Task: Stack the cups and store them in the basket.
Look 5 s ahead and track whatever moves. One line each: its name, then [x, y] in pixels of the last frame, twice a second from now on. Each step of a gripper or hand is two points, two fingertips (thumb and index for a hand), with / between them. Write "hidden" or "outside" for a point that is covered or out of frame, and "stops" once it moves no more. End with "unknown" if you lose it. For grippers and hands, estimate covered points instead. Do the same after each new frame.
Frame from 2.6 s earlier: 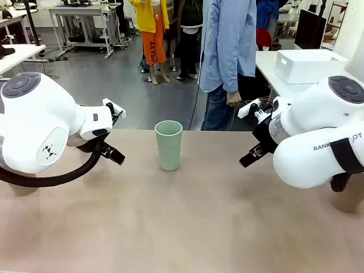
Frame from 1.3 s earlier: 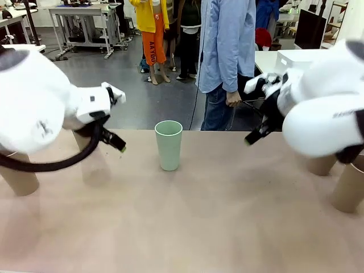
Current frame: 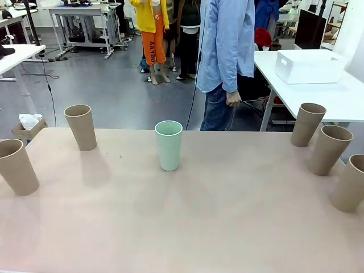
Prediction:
hand on the left: [239, 104]/[235, 105] [239, 103]/[235, 105] [239, 103]/[235, 105] [239, 103]/[235, 105] [238, 102]/[234, 104] [212, 100]/[208, 101] [196, 110]/[191, 111] [159, 118]/[155, 118] [152, 121]/[148, 122] [153, 123]/[149, 124] [154, 123]/[151, 124]
hand on the right: outside outside outside outside outside [231, 91]/[233, 90] [238, 97]/[240, 97] [222, 112]/[224, 113] [217, 119]/[220, 119] [219, 120]/[222, 121] [220, 120]/[222, 122]

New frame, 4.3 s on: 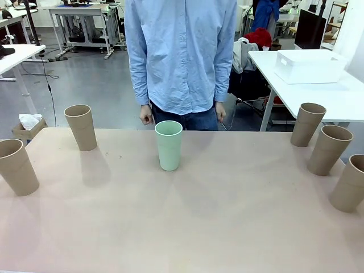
hand on the left: [152, 122]/[148, 123] [154, 125]/[150, 126] [156, 120]/[152, 121] [157, 119]/[153, 119] stops

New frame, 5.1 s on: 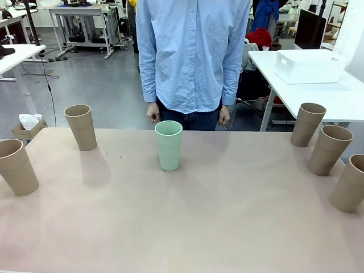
robot's left gripper: outside outside outside/[6, 161] outside/[12, 160] outside/[17, 163] [1, 182]/[19, 165] [8, 185]/[26, 168] [8, 184]/[26, 167] [10, 184]/[28, 167] stops
robot's right gripper: outside outside [363, 167]/outside [363, 168]/outside [363, 170]/outside [361, 170]/outside [356, 172]/outside [353, 174]/outside [346, 176]/outside [345, 177]/outside [345, 179]/outside

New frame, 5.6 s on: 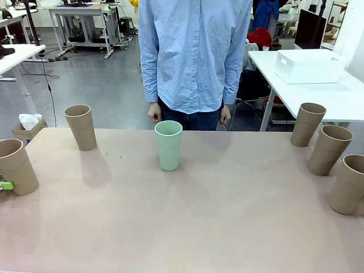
robot's left gripper: [12, 185]/[30, 169] [14, 185]/[32, 169] [16, 186]/[34, 170] [22, 185]/[40, 170] [18, 182]/[38, 168] [21, 179]/[39, 165] [21, 179]/[40, 164] [20, 178]/[39, 163] [21, 177]/[40, 164] [29, 174]/[39, 166] [23, 177]/[40, 164]
robot's right gripper: [340, 179]/outside [340, 181]/outside [336, 183]/[361, 202] [334, 183]/[359, 202] [330, 184]/[356, 203] [330, 186]/[355, 204] [331, 186]/[356, 205] [331, 186]/[356, 205] [330, 186]/[353, 203] [332, 188]/[343, 196] [330, 185]/[353, 202]

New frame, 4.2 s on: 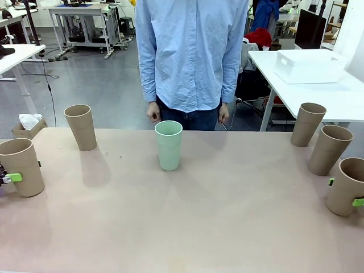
brown cup: [22, 167] [22, 167] [22, 167] [28, 162] [40, 153] [46, 147] [55, 146] [65, 147] [74, 148] stops
brown cup: [348, 187] [349, 185] [348, 187] [348, 172] [338, 159] [332, 153] [320, 153] [307, 154] [297, 155] stops
hand on the left: [159, 119]/[155, 120] [159, 119]/[155, 120] [159, 119]/[155, 120] [159, 119]/[155, 120] [159, 119]/[155, 120] [159, 119]/[154, 120] [159, 120]/[154, 120] [159, 120]/[155, 120] [159, 120]/[155, 121] [160, 121]/[156, 121] [152, 117]/[145, 119]
hand on the right: [220, 121]/[222, 122] [219, 122]/[222, 123] [220, 122]/[222, 123] [219, 122]/[222, 123] [219, 122]/[222, 123] [220, 122]/[222, 123] [220, 123]/[223, 124] [220, 123]/[223, 124] [220, 124]/[223, 125] [220, 124]/[223, 125] [230, 121]/[236, 122]
robot's left gripper: [23, 177]/[40, 164] [23, 177]/[40, 164] [23, 177]/[40, 164] [27, 174]/[43, 160] [45, 167]/[58, 152] [55, 157]/[65, 140] [65, 158]/[75, 141] [81, 159]/[91, 141] [81, 163]/[92, 144] stops
robot's right gripper: [330, 186]/[348, 200] [331, 183]/[354, 200] [330, 186]/[352, 202] [330, 175]/[352, 192] [318, 156]/[333, 172] [307, 149]/[322, 165] [297, 148]/[312, 165] [272, 151]/[286, 166] [276, 152]/[290, 167] stops

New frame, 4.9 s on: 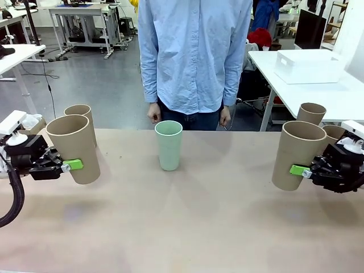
brown cup: [81, 127] [81, 127] [80, 121] [71, 92] [63, 65] [61, 81] [67, 117] [69, 131] stops
green cup: [169, 145] [169, 145] [169, 145] [169, 145] [169, 145] [169, 145] [169, 145] [169, 145] [169, 145] [165, 132] [159, 111]
brown cup: [307, 125] [307, 125] [308, 116] [315, 75] [322, 53] [316, 86] [306, 125] [303, 137] stops
brown cup: [329, 150] [329, 150] [329, 150] [329, 150] [329, 150] [329, 150] [329, 150] [329, 150] [329, 150] [319, 132] [302, 102]
hand on the left: [160, 121]/[156, 121] [122, 104]/[102, 110] [90, 88]/[58, 97] [85, 72]/[52, 73] [83, 49]/[63, 34] [84, 61]/[51, 42] [87, 93]/[40, 86] [121, 90]/[86, 86] [149, 114]/[144, 116] [157, 117]/[161, 125] [163, 84]/[158, 96]
hand on the right: [221, 124]/[224, 125] [265, 108]/[286, 109] [302, 89]/[337, 89] [308, 56]/[338, 59] [305, 40]/[342, 25] [293, 70]/[335, 53] [285, 102]/[327, 100] [280, 89]/[321, 83] [306, 106]/[332, 100] [314, 113]/[334, 115] [298, 91]/[323, 98]

